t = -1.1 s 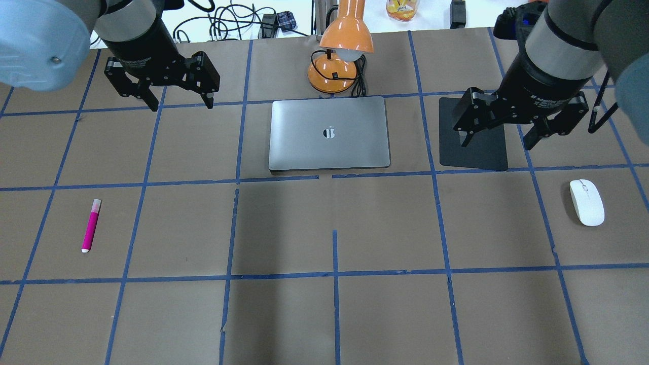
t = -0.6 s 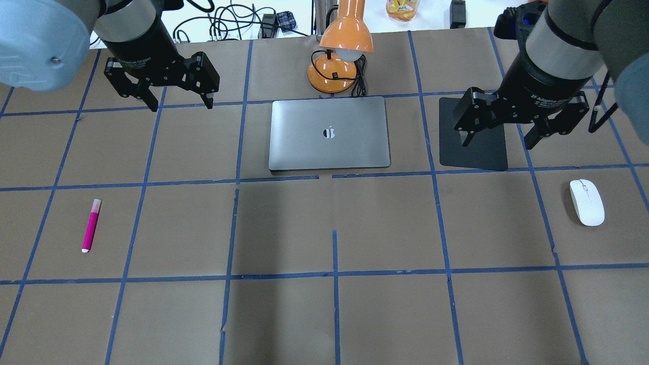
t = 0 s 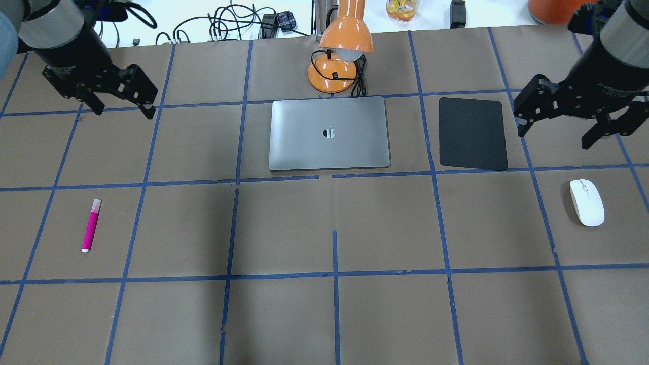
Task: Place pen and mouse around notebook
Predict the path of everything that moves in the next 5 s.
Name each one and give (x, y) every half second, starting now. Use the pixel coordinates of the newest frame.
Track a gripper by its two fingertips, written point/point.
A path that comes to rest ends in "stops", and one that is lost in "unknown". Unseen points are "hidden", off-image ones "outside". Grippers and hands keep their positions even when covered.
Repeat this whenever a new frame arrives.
pink marker pen: (91, 225) (91, 225) (91, 225) (91, 225) (91, 225) (91, 223) (92, 222) (98, 223) (104, 223) (108, 221) (116, 216)
robot's left gripper: (105, 112)/(151, 115) (42, 151)/(82, 151) (46, 188)/(81, 186) (79, 215)/(108, 213) (93, 219)/(106, 219) (96, 216)/(100, 216) (105, 213)/(108, 213) (110, 215)/(113, 215) (108, 215)/(115, 215) (109, 215)/(114, 215) (129, 202)/(135, 201)
robot's right gripper: (519, 132)/(578, 143) (564, 153)/(618, 166) (577, 178)/(624, 185) (574, 191)/(617, 197) (573, 191)/(612, 193) (569, 193)/(607, 193) (566, 199)/(603, 199) (565, 203)/(601, 203) (565, 205)/(599, 205) (568, 205)/(597, 205) (574, 201)/(599, 201)

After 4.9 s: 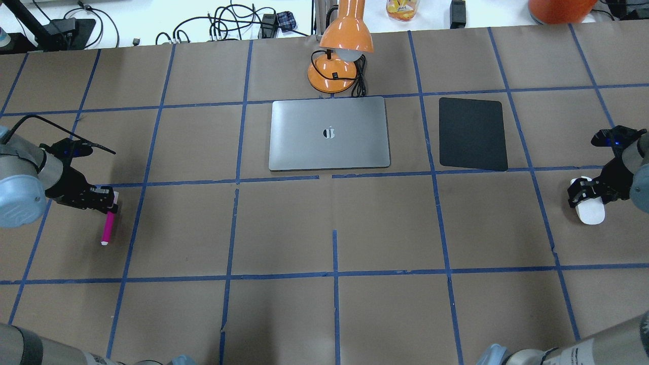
pink marker pen: (110, 218) (172, 200) (268, 199) (325, 213) (348, 212) stops
white computer mouse: (587, 200) (589, 189) (546, 144) (513, 111) (482, 107) (476, 115) (474, 122) stops
robot's left gripper: (124, 204)/(130, 203) (181, 192)/(187, 189) (261, 199)/(265, 193) (324, 217)/(325, 211) (333, 216)/(335, 201) (309, 217)/(320, 185) (252, 196)/(287, 173) (213, 168)/(259, 162) (189, 138)/(241, 134) (178, 111)/(230, 110) (172, 103)/(223, 99)
robot's right gripper: (573, 202)/(598, 202) (571, 188)/(596, 188) (528, 145)/(554, 145) (488, 107)/(512, 108) (467, 108)/(489, 110) (456, 120)/(478, 121) (462, 124)/(484, 124) (457, 118)/(492, 118) (474, 112)/(518, 113) (481, 126)/(535, 127) (467, 132)/(523, 133)

